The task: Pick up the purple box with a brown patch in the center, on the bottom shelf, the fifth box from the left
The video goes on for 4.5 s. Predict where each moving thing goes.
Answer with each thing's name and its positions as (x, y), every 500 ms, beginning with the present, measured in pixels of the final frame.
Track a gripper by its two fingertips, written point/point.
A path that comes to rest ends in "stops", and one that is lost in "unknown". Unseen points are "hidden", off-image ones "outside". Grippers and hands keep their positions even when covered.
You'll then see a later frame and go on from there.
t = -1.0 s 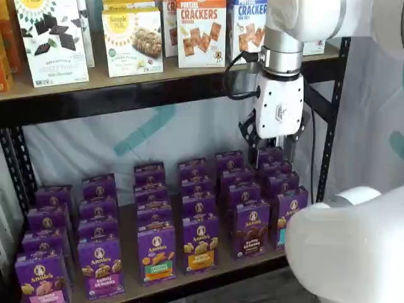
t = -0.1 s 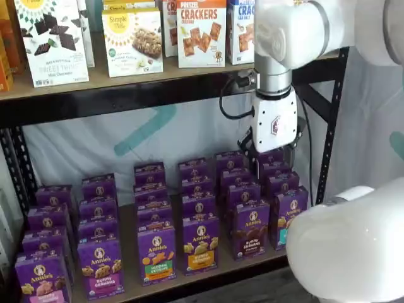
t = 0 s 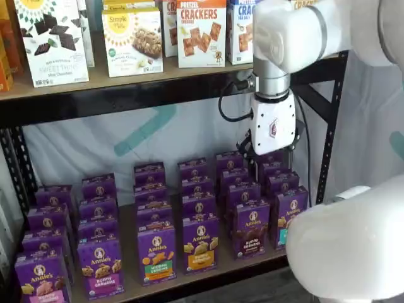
robot gripper: (255, 181)/(290, 170) (251, 190)/(283, 179) (249, 199)/(280, 188) (248, 208)/(278, 199) (247, 214)/(276, 206) (246, 219)/(274, 211) (246, 219)/(273, 211) (246, 214)/(272, 207) (245, 210)/(270, 203) (245, 208)/(269, 201)

